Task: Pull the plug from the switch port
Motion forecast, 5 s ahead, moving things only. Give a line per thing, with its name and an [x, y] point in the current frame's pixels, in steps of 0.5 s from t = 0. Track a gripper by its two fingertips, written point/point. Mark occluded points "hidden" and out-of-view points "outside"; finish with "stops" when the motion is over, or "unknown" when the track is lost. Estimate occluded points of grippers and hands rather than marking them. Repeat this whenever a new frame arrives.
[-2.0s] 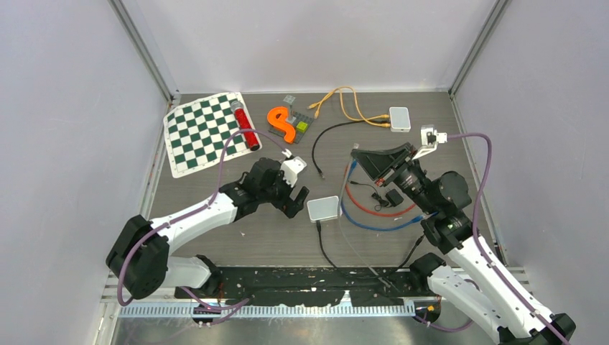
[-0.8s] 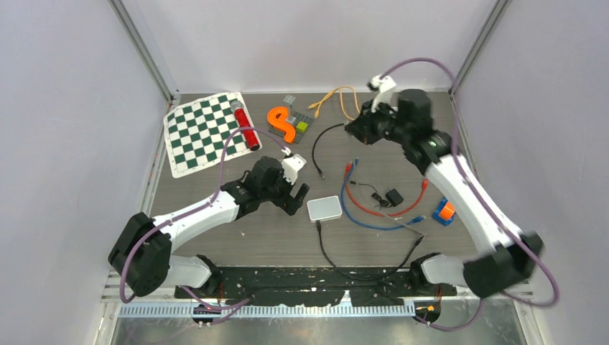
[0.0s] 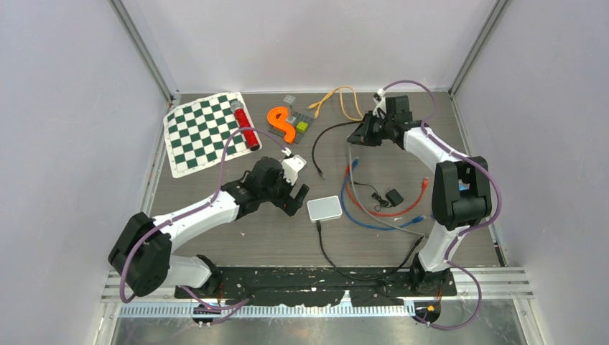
robot's left gripper: [282, 186]/[302, 203] [282, 189]/[302, 206] [282, 188]/[302, 206] [280, 185]/[301, 203] [281, 185]/[301, 203] [297, 190]/[311, 211] [301, 203]/[314, 224] [303, 205]/[317, 224] [307, 207]/[317, 222] [310, 211]/[316, 221] [303, 206]/[316, 227]
robot's right gripper: [349, 141]/[350, 142] [358, 140]/[369, 144] [336, 196]/[345, 198] [319, 224]/[326, 227] [315, 223]/[321, 225] [319, 225]/[321, 225] [320, 228]/[322, 228] [319, 228]/[323, 228] [321, 227]/[325, 227] [326, 221]/[332, 222] [328, 221]/[334, 223]

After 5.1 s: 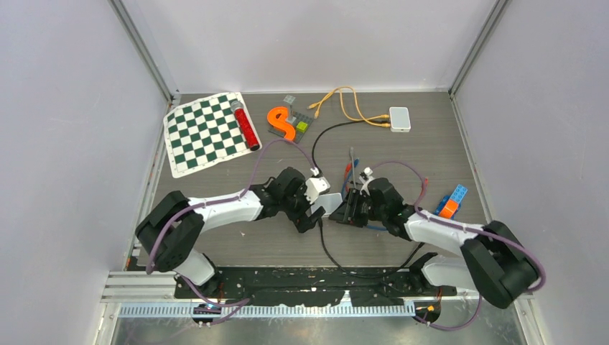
robot's left gripper: [301, 203]/[314, 225] [304, 198]/[311, 224] [310, 194]/[315, 220] [314, 195]/[319, 218] [314, 199]/[319, 218] [313, 201]/[318, 220] stops
robot's right gripper: [330, 217]/[337, 220] [338, 216]/[346, 218] [339, 219]/[347, 222] [336, 220]/[344, 223] [330, 220]/[337, 223] [322, 216]/[328, 221] [319, 217]/[323, 221] stops

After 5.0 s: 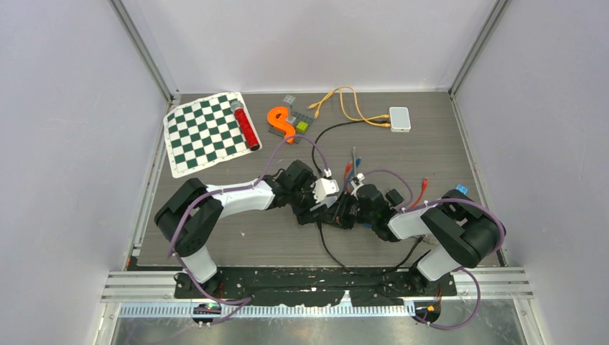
robot's right gripper: [319, 218]/[321, 219] [318, 218]/[320, 219] [319, 220]/[322, 222] [318, 220]/[319, 221] [317, 221]/[318, 221] [318, 222]/[318, 223] [322, 225]/[322, 225] [320, 224]/[322, 225] [318, 225]/[319, 226] [322, 228]/[323, 228] [325, 233]/[325, 233]

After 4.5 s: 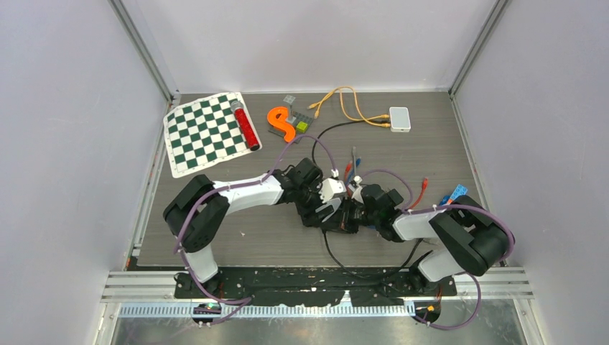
white network switch: [329, 207] [329, 205] [329, 207] [327, 208] [326, 207] [326, 207] [326, 207] [326, 207] [327, 207] [337, 202] [342, 200]
grey ethernet cable: [377, 208] [377, 208] [377, 208] [377, 208] [377, 208] [377, 208] [377, 208] [377, 208] [379, 209] [391, 212] [401, 215]
long black ethernet cable: [371, 266] [372, 271] [377, 266] [385, 248] [379, 212] [381, 196] [380, 202] [381, 204] [382, 206] [394, 210] [403, 212]
red ethernet cable: [383, 201] [383, 201] [383, 201] [383, 201] [383, 201] [383, 201] [383, 201] [383, 201] [383, 201] [395, 204] [403, 206]
blue ethernet cable: [367, 210] [367, 210] [367, 210] [367, 210] [367, 210] [367, 210] [367, 210] [367, 210] [368, 211] [381, 213] [390, 216]
black power adapter: [391, 198] [391, 198] hidden hidden [391, 198] [391, 198] [391, 198] [391, 198] [391, 198] [395, 200] [404, 204]
robot's left gripper: [312, 206]/[318, 223] [312, 204]/[319, 221] [312, 201]/[319, 219] [302, 205]/[312, 228] [287, 184]/[305, 206] [280, 182]/[300, 202] [278, 181]/[300, 199] [281, 192]/[303, 208] [287, 201]/[307, 215] [305, 197]/[324, 210] [312, 196]/[329, 209]
robot's right gripper: [322, 228]/[323, 228] [325, 234]/[326, 234] [331, 231]/[332, 231] [360, 197]/[361, 197] [367, 150]/[368, 150] [362, 129]/[363, 130] [354, 144]/[356, 145] [355, 145]/[365, 149] [331, 179]/[334, 179] [354, 183]/[356, 184] [358, 182]/[366, 183]

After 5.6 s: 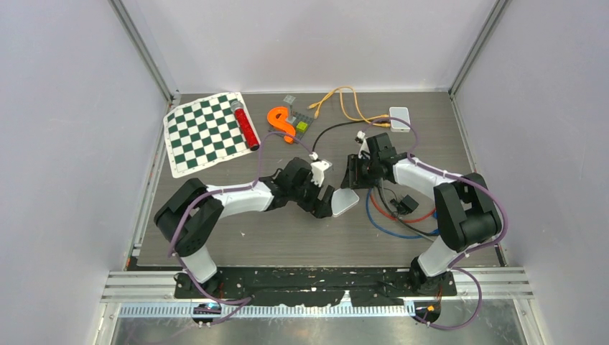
white network switch: [343, 202] [343, 202] [344, 201] [353, 208] stops
small white network switch: [400, 119] [400, 119] [400, 119] [400, 119] [400, 119] [400, 119] [400, 119] [400, 119] [395, 120] [385, 132] [382, 139]
black ethernet cable: [333, 135] [333, 135] [333, 135] [333, 135] [333, 135] [333, 135] [333, 135] [333, 135] [335, 151] [327, 169] [322, 174]
yellow ethernet cables: [348, 107] [348, 107] [348, 107] [348, 107] [348, 107] [348, 107] [348, 107] [348, 107] [346, 111] [339, 120] [336, 126]
robot's left gripper: [316, 201]/[331, 212] [320, 201]/[334, 211] [327, 206]/[339, 213] [338, 207]/[348, 213] [322, 200]/[337, 209] [264, 171]/[290, 179] [237, 185]/[265, 187] [234, 187]/[262, 189] stops
robot's right gripper: [343, 187]/[352, 187] [346, 187]/[356, 187] [345, 192]/[354, 192] [361, 205]/[370, 205] [360, 183]/[377, 183] [341, 140]/[356, 145] [305, 154]/[317, 155] [313, 161]/[317, 161] [320, 180]/[320, 180] [309, 215]/[311, 214] [305, 167]/[320, 162]

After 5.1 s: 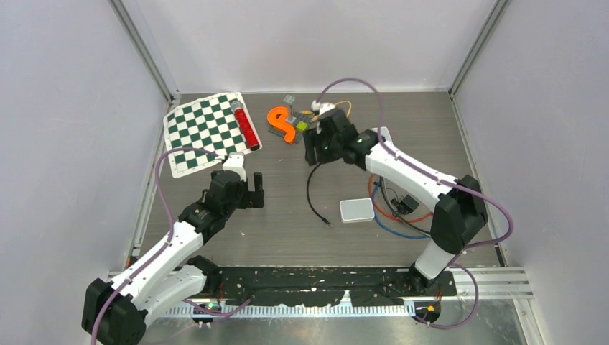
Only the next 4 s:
small white network switch: [382, 140] [382, 140] [381, 140] [380, 142] [376, 144] [371, 147] [358, 159] [338, 178] [337, 179]
black ethernet cable: [322, 174] [322, 174] [322, 174] [321, 174] [319, 180] [317, 186] [308, 205] [294, 236] [293, 238]
yellow ethernet cables: [336, 127] [335, 128] [335, 129] [334, 129] [331, 132] [329, 136] [313, 158] [285, 195] [283, 198]
robot's left gripper: [234, 190]/[262, 191] [237, 191]/[265, 192] [239, 192]/[266, 194] [241, 194]/[268, 195] [242, 194]/[269, 196] [242, 194]/[269, 195] [233, 189]/[260, 188] [210, 190]/[240, 186] [224, 181]/[252, 181]
robot's right gripper: [308, 159]/[325, 154] [335, 111]/[353, 114] [325, 121]/[342, 123] [318, 126]/[335, 126] [327, 129]/[328, 129] [327, 135]/[328, 135] [304, 168]/[305, 168] [282, 208]/[290, 201] [311, 181]/[325, 173]

